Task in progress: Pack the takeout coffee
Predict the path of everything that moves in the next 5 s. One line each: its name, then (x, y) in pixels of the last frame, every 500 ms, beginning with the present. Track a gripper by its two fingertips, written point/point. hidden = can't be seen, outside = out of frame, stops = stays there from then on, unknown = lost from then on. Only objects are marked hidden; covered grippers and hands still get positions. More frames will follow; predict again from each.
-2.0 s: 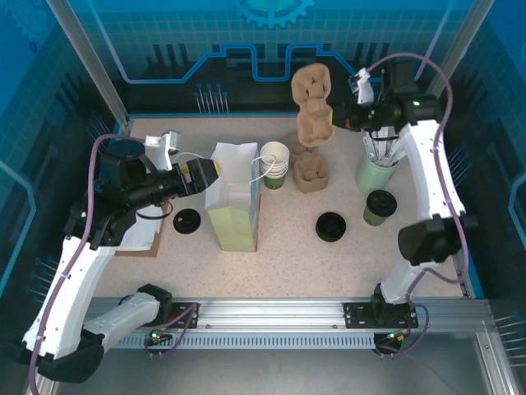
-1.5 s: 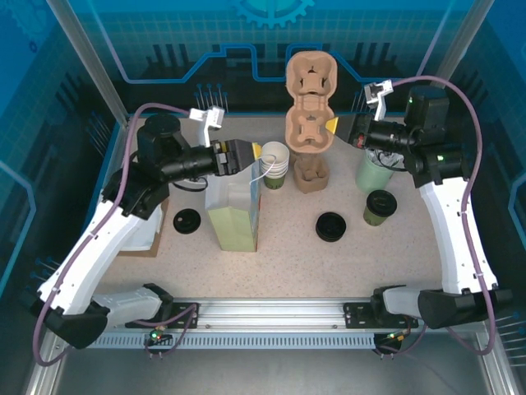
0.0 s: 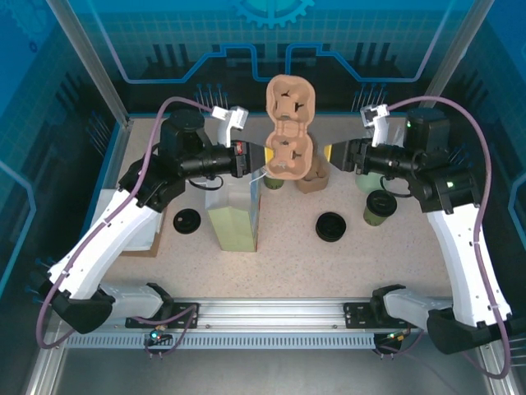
brown pulp cup carrier: (289, 128) (289, 150) (289, 156) (288, 154) (286, 149) (275, 132) (234, 132) (223, 145) (229, 160) (236, 176) (243, 190)
green paper bag with handles: (234, 198) (234, 198) (234, 198) (234, 198) (234, 198) (234, 198) (234, 198) (235, 199) (237, 201) (239, 203) (244, 207)
robot's left gripper: (271, 153)/(272, 153) (268, 176)/(269, 176) (270, 181)/(270, 181) (270, 181)/(270, 181) (262, 176)/(272, 181) (185, 170)/(207, 169) (175, 185)/(194, 173) (202, 196)/(212, 186) (207, 194)/(211, 191) (210, 195)/(212, 193) (215, 200)/(216, 198)
robot's right gripper: (326, 150)/(336, 148) (313, 167)/(328, 142) (285, 175)/(293, 142) (286, 169)/(291, 146) (288, 163)/(291, 149) (277, 144)/(280, 132) (230, 144)/(232, 132) (226, 150)/(227, 140) (233, 161)/(233, 152) (238, 175)/(237, 166) (244, 195)/(243, 187)

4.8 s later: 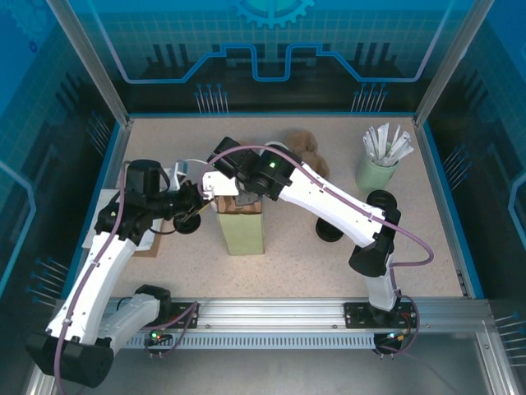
brown pulp cup carrier: (240, 185) (248, 197) (251, 197) (250, 205) (251, 209) (253, 208) (256, 207) (260, 211) (260, 216) (260, 220) (259, 223)
green paper bag with handles: (241, 204) (249, 212) (249, 213) (251, 216) (251, 218) (251, 218) stops
robot's left gripper: (213, 198)/(215, 196) (220, 203)/(222, 202) (220, 204)/(221, 203) (219, 203)/(220, 202) (220, 205)/(221, 204) (225, 208)/(226, 207) stops
robot's right gripper: (242, 189)/(241, 180) (246, 201)/(246, 192) (252, 202)/(252, 194) (254, 208)/(254, 200) (257, 213)/(256, 205) (261, 211)/(262, 203) (261, 212)/(262, 204) (264, 218)/(266, 211) (266, 219)/(268, 212) (267, 221)/(268, 215) (269, 224)/(271, 217)

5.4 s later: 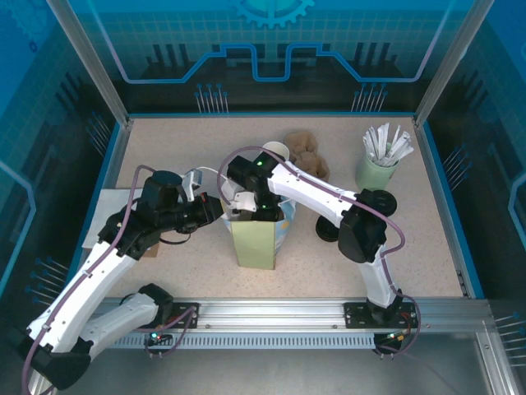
robot's left gripper: (223, 208)/(225, 208) (223, 208)/(224, 208) (223, 208)/(225, 207) (224, 208)/(225, 207) (226, 209)/(227, 208) (229, 210)/(230, 209) (218, 208)/(234, 203) (195, 199)/(218, 195) (187, 182)/(213, 179) (194, 157)/(223, 157) (219, 163)/(242, 168)
robot's right gripper: (268, 226)/(270, 219) (268, 228)/(270, 220) (264, 225)/(268, 209) (257, 218)/(263, 196) (252, 203)/(260, 181) (254, 195)/(262, 185) (251, 176)/(264, 165) (261, 159)/(280, 147) (315, 147)/(341, 139) (330, 167)/(357, 162) (335, 169)/(362, 164)

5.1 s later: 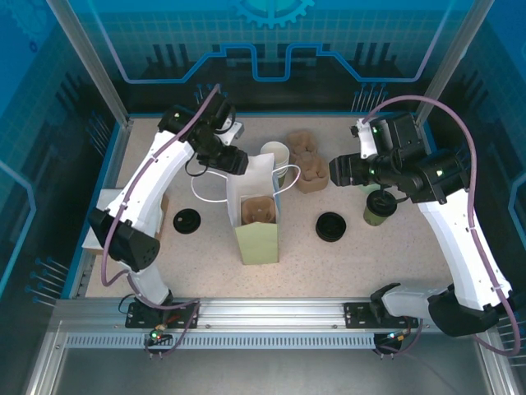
brown pulp cup carrier: (258, 220) (244, 218) (236, 216) (244, 214) (247, 218) stops
green paper bag with handles: (254, 211) (244, 211) (240, 209) (247, 205) (246, 208) stops
robot's left gripper: (221, 164)/(240, 169) (224, 164)/(224, 164) (216, 168)/(216, 168) (218, 154)/(218, 154) (204, 174)/(220, 166) (177, 169)/(205, 161) (172, 176)/(203, 170) (172, 176)/(203, 170) (173, 177)/(203, 171) stops
robot's right gripper: (335, 169)/(362, 165) (336, 171)/(363, 167) (349, 170)/(378, 169) (358, 184)/(385, 184) (366, 195)/(401, 196) (367, 207)/(400, 211) (365, 205)/(395, 210) (365, 205)/(396, 211) (365, 205)/(395, 211) (365, 206)/(392, 210) (370, 207)/(396, 211)

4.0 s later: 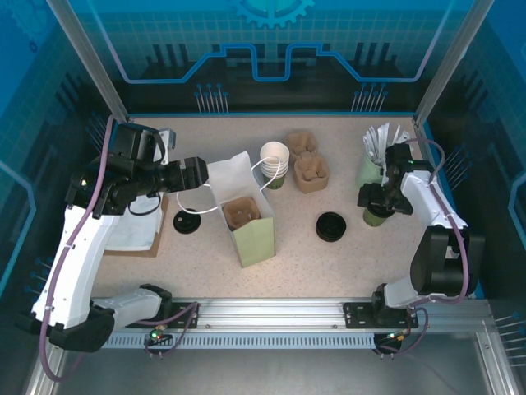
brown pulp cup carrier: (246, 221) (246, 221) (246, 221) (246, 221) (249, 220) (252, 220) (258, 221) stops
green paper bag with handles: (244, 210) (244, 210) (244, 210) (244, 210) (246, 208) (248, 207) (255, 208) (258, 210) (259, 211) stops
green coffee cup with black lid: (379, 207) (378, 205) (377, 203) (370, 198) (341, 186) (310, 175) (272, 176) (263, 186) (258, 195) (259, 202) (264, 204)
robot's left gripper: (173, 177)/(203, 171) (173, 177)/(203, 172) (177, 176)/(207, 172) (193, 166)/(221, 170) (211, 166)/(224, 170) (222, 166)/(222, 166) (229, 166)/(229, 167) (228, 168)/(229, 168) (229, 169)/(231, 169) (230, 170)/(231, 170) (229, 174)/(231, 174)
robot's right gripper: (365, 205)/(395, 211) (365, 206)/(392, 210) (370, 207)/(396, 211) (358, 195)/(385, 196) (339, 191)/(367, 189) (303, 180)/(330, 171) (264, 184)/(290, 171) (248, 194)/(274, 180) (249, 200)/(275, 185) (245, 208)/(270, 193) (250, 210)/(275, 195)

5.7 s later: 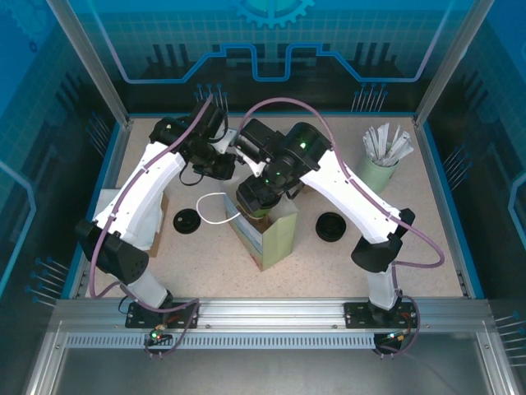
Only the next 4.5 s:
green coffee cup with black lid: (261, 199) (257, 207) (263, 211) (266, 211) (268, 214) (270, 216) (271, 218) hidden hidden hidden
robot's left gripper: (228, 174)/(230, 174) (228, 174)/(229, 174) (228, 175)/(230, 175) (228, 174)/(230, 175) (225, 175)/(232, 177) (223, 176)/(233, 179) (220, 176)/(232, 180) (218, 175)/(231, 179) stops
robot's right gripper: (250, 204)/(274, 188) (242, 215)/(265, 200) (248, 217)/(272, 201) (255, 220)/(279, 204) (257, 224)/(280, 208) (260, 227)/(282, 212) (263, 231)/(284, 216) (264, 233)/(285, 219) (264, 235)/(285, 221) (265, 237)/(286, 223)

